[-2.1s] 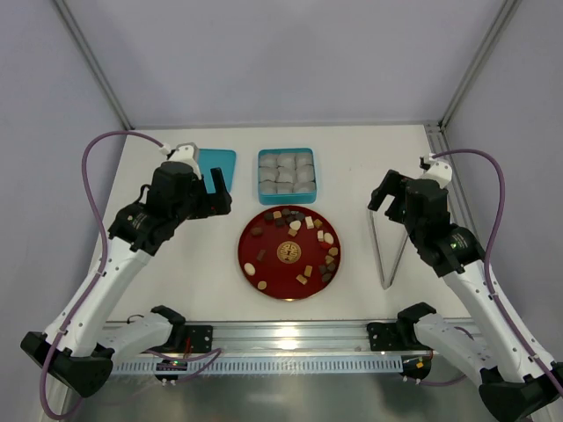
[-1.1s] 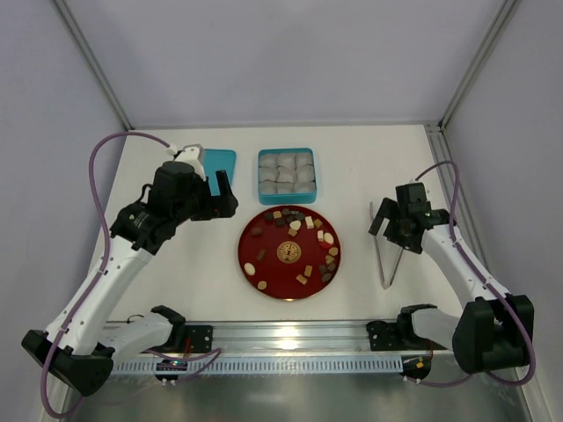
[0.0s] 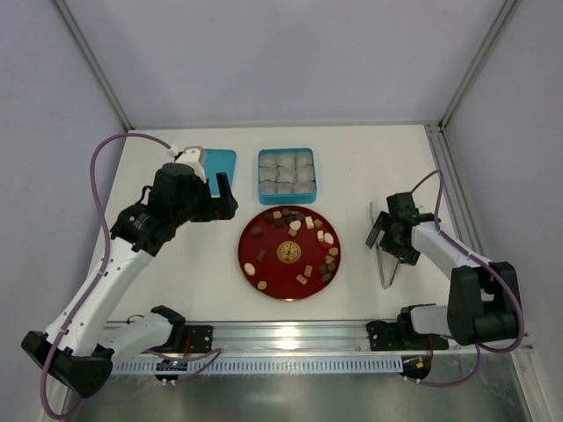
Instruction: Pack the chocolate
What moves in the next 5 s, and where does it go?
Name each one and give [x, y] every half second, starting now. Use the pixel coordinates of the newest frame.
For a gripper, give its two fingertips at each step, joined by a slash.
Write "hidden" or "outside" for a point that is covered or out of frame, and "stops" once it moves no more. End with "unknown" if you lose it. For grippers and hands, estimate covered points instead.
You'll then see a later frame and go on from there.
metal tongs: [391, 244] [388, 232] [384, 220] [384, 218] [383, 216] [383, 214] [383, 207] [384, 202] [384, 197] [382, 194] [373, 193]
robot's right gripper: [373, 247]/[401, 260] [373, 238]/[395, 247] [370, 227]/[395, 234] [370, 224]/[394, 230] [369, 224]/[393, 230] [372, 221]/[389, 226] [373, 215]/[389, 219] [375, 212]/[392, 216] [376, 209]/[393, 213] [377, 203]/[393, 206] [366, 197]/[382, 200]

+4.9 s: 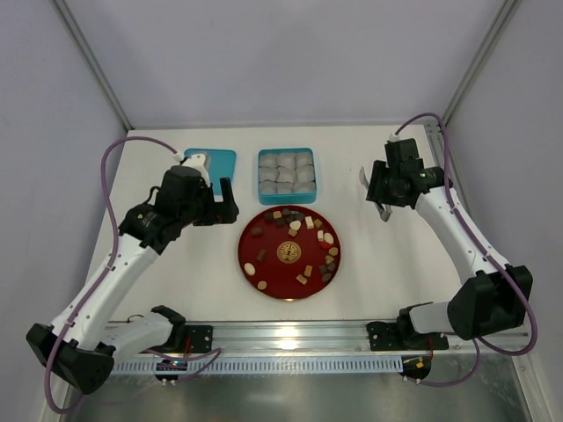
metal tongs: [377, 192] [350, 197] [328, 210] [302, 232] [282, 253] [283, 264] stops
robot's right gripper: [369, 198]/[385, 201] [345, 202]/[361, 203] [320, 215]/[336, 214] [288, 238]/[303, 233] [278, 260]/[292, 254] [277, 271]/[291, 264] [277, 274]/[291, 267] [279, 276]/[291, 270] [281, 273]/[291, 267] stops

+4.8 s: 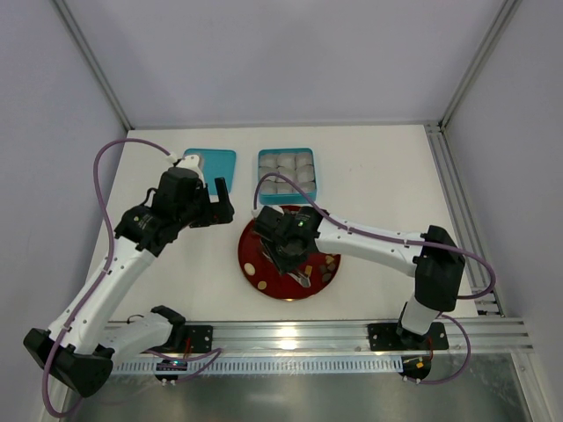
metal tongs: [285, 267] [284, 267] [285, 266] [287, 258] [293, 245] [298, 199] [297, 161] [290, 156] [284, 159] [283, 166] [282, 168]
brown rectangular chocolate: [266, 251] [266, 251] [266, 249] [271, 244] [276, 231] [280, 183] [282, 147] [276, 144] [272, 148] [270, 155] [270, 159]
robot's right gripper: [282, 271]/[290, 266] [280, 270]/[290, 264] [282, 268]/[289, 264] [285, 261]/[292, 257] [291, 249]/[297, 246] [298, 209]/[305, 207] [293, 164]/[300, 163] [286, 165]/[292, 164] [282, 168]/[288, 167] [280, 175]/[286, 174] [280, 175]/[286, 174]

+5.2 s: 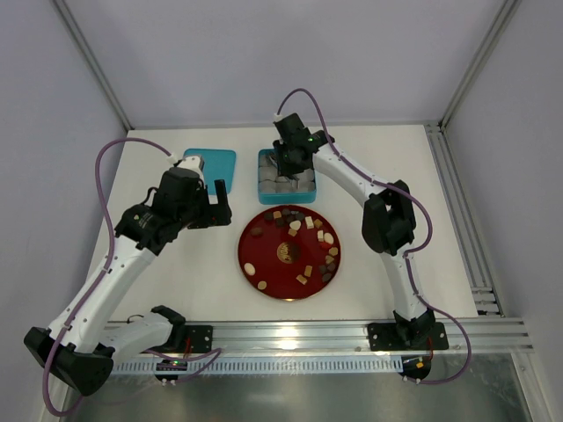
metal tongs: [282, 169] [282, 168] [281, 160] [293, 168] [314, 206] [316, 244] [315, 247] [314, 249] [313, 248] stops
robot's right gripper: [280, 175]/[286, 174] [279, 175]/[287, 174] [276, 166]/[285, 164] [289, 168]/[298, 167] [308, 214]/[318, 212] [314, 252]/[326, 248] [311, 254]/[324, 250] [309, 255]/[322, 250] [310, 256]/[322, 251] [308, 255]/[320, 251] [306, 253]/[317, 248]

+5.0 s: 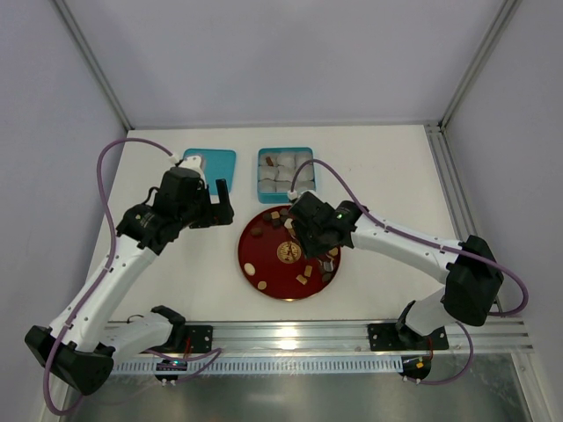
metal tongs: [311, 245] [311, 245] [314, 247] [315, 249] [315, 251] [313, 253] [311, 254] [311, 253] [311, 252] [311, 246] [313, 200]
tan square chocolate: [292, 231] [294, 231] [296, 233] [297, 234] [297, 235] [295, 237] [292, 238] [292, 239] [291, 238] [291, 231] [294, 184]
robot's right gripper: [306, 253]/[317, 248] [308, 253]/[317, 249] [312, 253]/[320, 250] [312, 255]/[320, 252] [310, 257]/[319, 253] [310, 258]/[319, 254] [309, 259]/[319, 255] [307, 259]/[318, 254] [308, 256]/[316, 253] [308, 250]/[315, 247] [311, 208]/[319, 206]

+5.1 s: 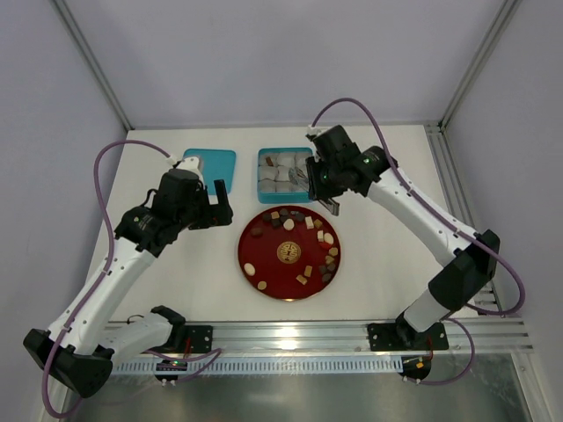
metal tongs: [314, 191] [304, 161] [302, 162] [302, 165] [301, 166] [299, 167] [298, 165] [303, 165] [312, 192] [312, 235] [311, 241]
tan square chocolate: [295, 174] [291, 147] [290, 149] [289, 154] [288, 156] stops
robot's right gripper: [311, 196]/[319, 195] [302, 166]/[309, 165] [299, 168]/[306, 167] [298, 170]/[305, 169] [297, 170]/[306, 168] [296, 174]/[305, 172] [294, 170]/[304, 168] [298, 165]/[309, 163] [308, 202]/[320, 198] [308, 244]/[321, 239] [305, 247]/[318, 242]

